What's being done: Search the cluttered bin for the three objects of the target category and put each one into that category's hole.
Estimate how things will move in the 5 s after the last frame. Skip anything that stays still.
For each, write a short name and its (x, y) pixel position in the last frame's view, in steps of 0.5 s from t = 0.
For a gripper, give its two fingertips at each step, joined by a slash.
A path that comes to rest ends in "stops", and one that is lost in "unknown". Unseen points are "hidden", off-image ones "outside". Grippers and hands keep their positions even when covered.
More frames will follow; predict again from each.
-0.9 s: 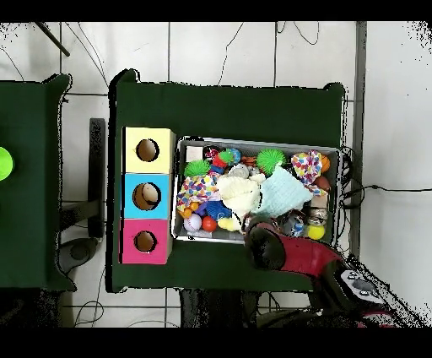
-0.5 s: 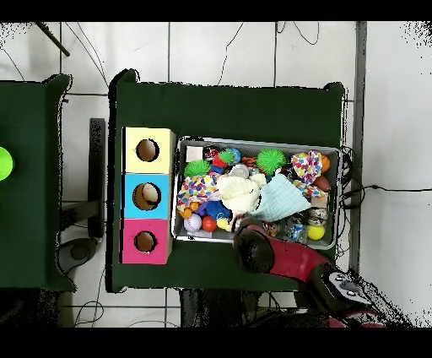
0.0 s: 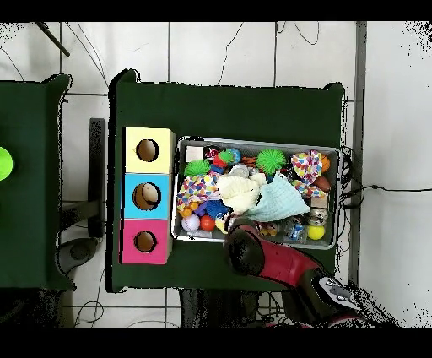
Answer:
gripper: (237, 213)/(249, 216) (228, 213)/(240, 217) (220, 217)/(233, 220) (222, 218)/(234, 222) (239, 226)/(252, 230) (270, 225)/(282, 230) (283, 226)/(295, 230) (281, 227)/(293, 231) (281, 226)/(293, 230) (286, 225)/(299, 229) (292, 216)/(305, 221)

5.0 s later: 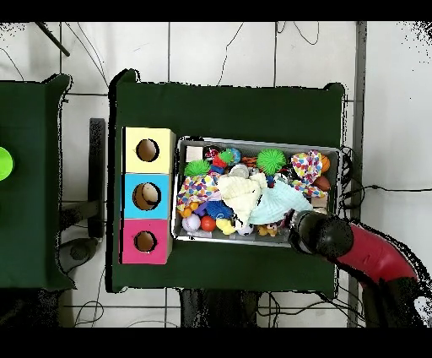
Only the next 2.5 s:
light blue cloth: (278, 203) (276, 201) (273, 200) (271, 199) (263, 200) (254, 201)
gripper: (292, 216)/(305, 221) (286, 204)/(297, 209) (272, 200)/(283, 205) (267, 200)/(271, 201) (264, 199)/(264, 199) (237, 207)/(237, 207)

